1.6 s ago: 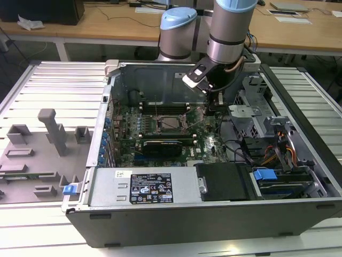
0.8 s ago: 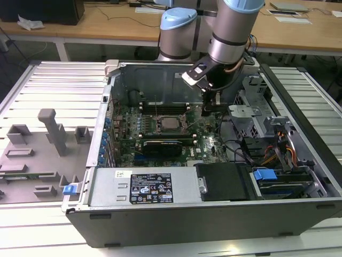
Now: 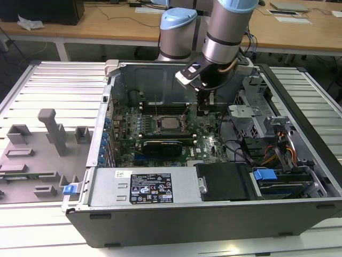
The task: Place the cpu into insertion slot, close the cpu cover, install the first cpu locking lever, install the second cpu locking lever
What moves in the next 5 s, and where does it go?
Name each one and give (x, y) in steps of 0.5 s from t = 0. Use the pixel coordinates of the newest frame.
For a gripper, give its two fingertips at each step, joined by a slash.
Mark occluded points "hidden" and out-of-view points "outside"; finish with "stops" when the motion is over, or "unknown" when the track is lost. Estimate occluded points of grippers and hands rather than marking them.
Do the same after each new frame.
metal CPU locking lever: (191, 122) (186, 121) (181, 121) (178, 122) (176, 123) (174, 125) stops
gripper: (200, 115)/(200, 115) (192, 115)/(192, 115) (187, 115)/(187, 115) (185, 115)/(185, 115) (181, 115)/(181, 115) (178, 117)/(178, 116) (175, 118)/(175, 118) (172, 119)/(172, 119) stops

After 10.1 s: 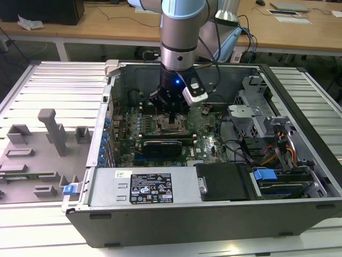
gripper: (172, 122)/(172, 122) (170, 122)/(170, 122) (170, 122)/(170, 122) (167, 122)/(167, 122) (165, 123)/(165, 123) stops

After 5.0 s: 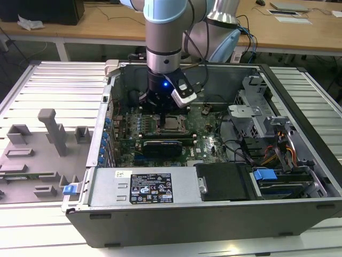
gripper: (163, 123)/(163, 123) (163, 124)/(163, 124) (162, 124)/(162, 124) (162, 125)/(162, 125) (162, 123)/(162, 123) (168, 123)/(168, 123) (172, 122)/(172, 122) (173, 117)/(172, 117) stops

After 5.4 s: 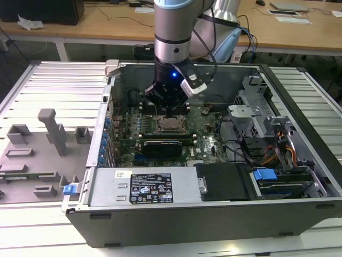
gripper: (170, 116)/(170, 116) (168, 114)/(168, 114) (168, 111)/(168, 111) (169, 109)/(168, 109) (169, 109)/(168, 109) (166, 109)/(166, 109) (163, 109)/(163, 109) (158, 109)/(157, 109) (154, 107)/(154, 107) (151, 104)/(151, 105) (150, 100)/(150, 101)

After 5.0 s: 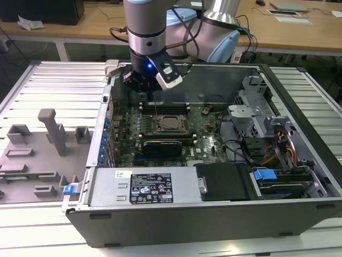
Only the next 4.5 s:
metal CPU locking lever: (156, 106) (159, 107) (167, 111) stops
gripper: (150, 100)/(150, 101) (154, 100)/(153, 100) (162, 101)/(162, 101) (167, 101)/(166, 101) (168, 102)/(168, 102) (170, 103)/(170, 103) (171, 104)/(171, 104) (172, 104)/(171, 104) (172, 106)/(172, 106) (172, 107)/(172, 107)

